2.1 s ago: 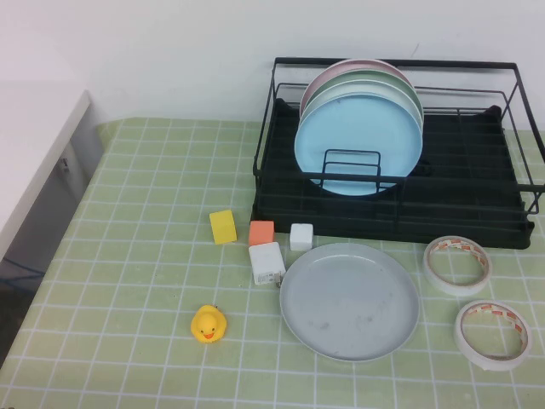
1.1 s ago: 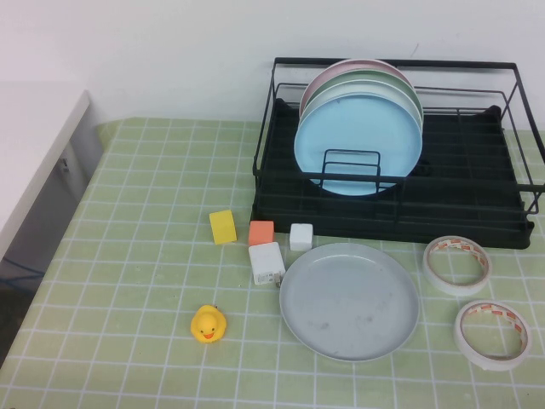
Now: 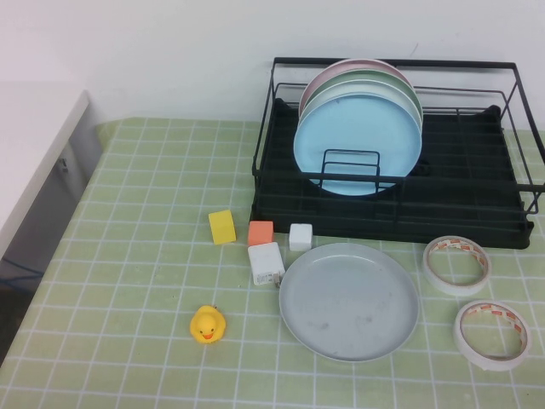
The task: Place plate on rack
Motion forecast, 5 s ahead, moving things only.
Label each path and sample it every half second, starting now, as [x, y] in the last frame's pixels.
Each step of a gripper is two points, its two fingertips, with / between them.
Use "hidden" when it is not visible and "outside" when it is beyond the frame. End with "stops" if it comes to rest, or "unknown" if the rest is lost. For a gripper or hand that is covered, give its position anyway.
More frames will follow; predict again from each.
grey plate: [350, 302] [350, 302] [350, 302] [350, 302] [353, 302] [362, 310] [377, 293] [396, 256] [388, 245] [375, 232] [371, 216]
robot's left gripper: outside [53, 315]/[53, 315] [162, 264]/[162, 264] [252, 283]/[289, 286] [282, 301]/[313, 304] [294, 307]/[304, 309] [321, 300]/[321, 300] [326, 233]/[326, 233] [291, 214]/[292, 214] [284, 201]/[285, 201] [276, 192]/[277, 192]
robot's right gripper: outside outside outside outside outside outside outside outside outside [469, 184]/[481, 172] [406, 221]/[413, 208]

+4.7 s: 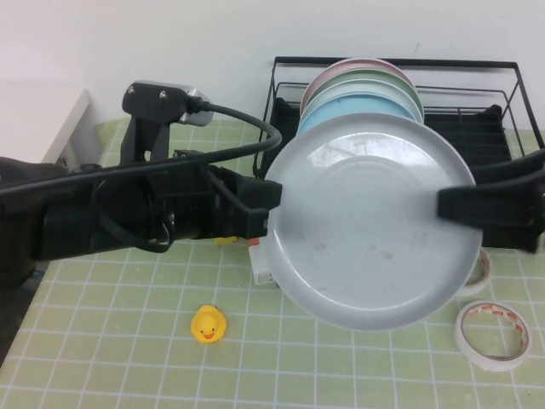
grey plate: [371, 222] [370, 212] [372, 176] [381, 87] [375, 97] [363, 105] [347, 108] [353, 114] [358, 123] [357, 140] [357, 158]
robot's left gripper: [278, 194]/[279, 194] [276, 191]/[277, 192] [244, 170]/[283, 183] [123, 186]/[126, 186] [148, 304]/[148, 304] [149, 312]/[149, 312] [151, 321]/[151, 321] [151, 322]/[151, 322] [151, 321]/[151, 321] [131, 335]/[131, 335] [34, 385]/[34, 385]
robot's right gripper: [436, 200]/[445, 186] [412, 199]/[418, 193] [414, 162]/[420, 155] [415, 68]/[419, 61] [401, 53]/[403, 46] [387, 90]/[390, 83] [372, 91]/[374, 84] [377, 90]/[380, 83] [379, 102]/[388, 82] [420, 28]/[429, 14] outside

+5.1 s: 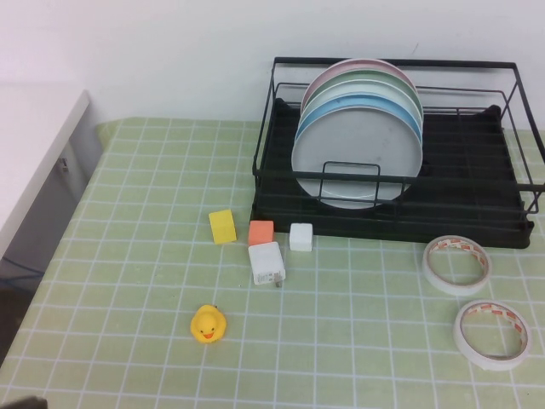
robot's left gripper: [35, 407]/[35, 407] [28, 393]/[28, 394] outside outside outside outside outside outside outside outside outside

